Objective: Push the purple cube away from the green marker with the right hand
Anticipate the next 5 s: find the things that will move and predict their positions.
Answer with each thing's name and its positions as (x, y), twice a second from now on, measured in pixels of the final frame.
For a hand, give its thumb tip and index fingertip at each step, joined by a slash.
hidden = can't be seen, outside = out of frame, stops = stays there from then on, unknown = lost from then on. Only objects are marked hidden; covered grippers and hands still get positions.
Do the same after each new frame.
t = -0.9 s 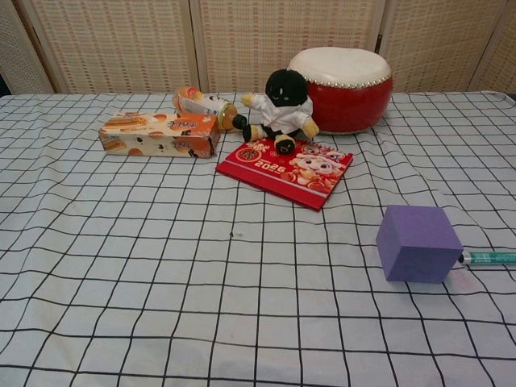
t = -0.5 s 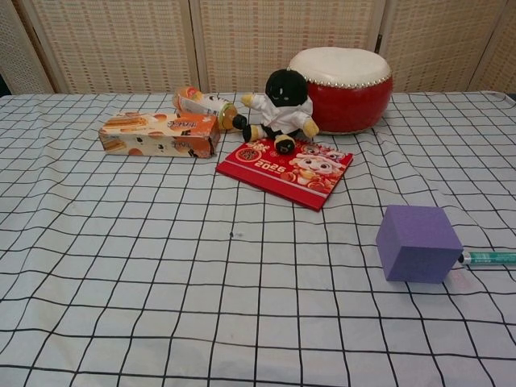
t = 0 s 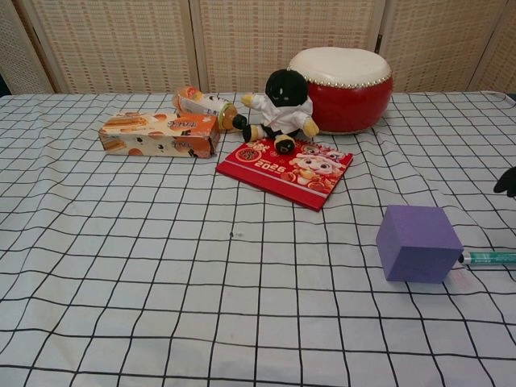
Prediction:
purple cube: (418, 244) (418, 244) (418, 244) (418, 244) (418, 244) (418, 244) (415, 244) (386, 245) (315, 253) (248, 266) (234, 269)
green marker: (506, 258) (506, 258) (506, 258) (510, 264) (512, 263) (513, 239) (498, 233) (460, 234) (382, 232) (318, 235) (331, 236)
right robot hand: (514, 227)/(495, 191) (514, 264)/(497, 239) (509, 270)/(494, 248) (505, 273)/(498, 256) (506, 272)/(502, 255) (508, 248)/(506, 232) (490, 243)/(488, 227) (447, 245)/(444, 229) (374, 243)/(370, 226) (312, 246)/(309, 229) (325, 248)/(322, 231)

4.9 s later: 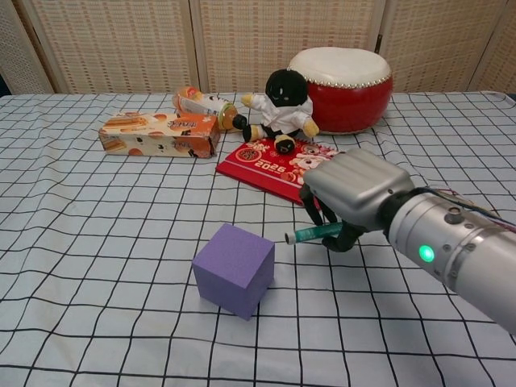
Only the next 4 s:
purple cube: (234, 269) (234, 269) (200, 258) (156, 251) (121, 253) (110, 255) stops
green marker: (330, 230) (338, 262) (277, 252) (222, 239) (185, 233) (268, 219) (405, 233) (415, 240) (409, 241)
right robot hand: (323, 241)/(320, 225) (332, 274)/(328, 257) (276, 263)/(272, 246) (224, 249)/(219, 232) (189, 244)/(183, 227) (268, 229)/(263, 212) (396, 244)/(394, 226) outside outside

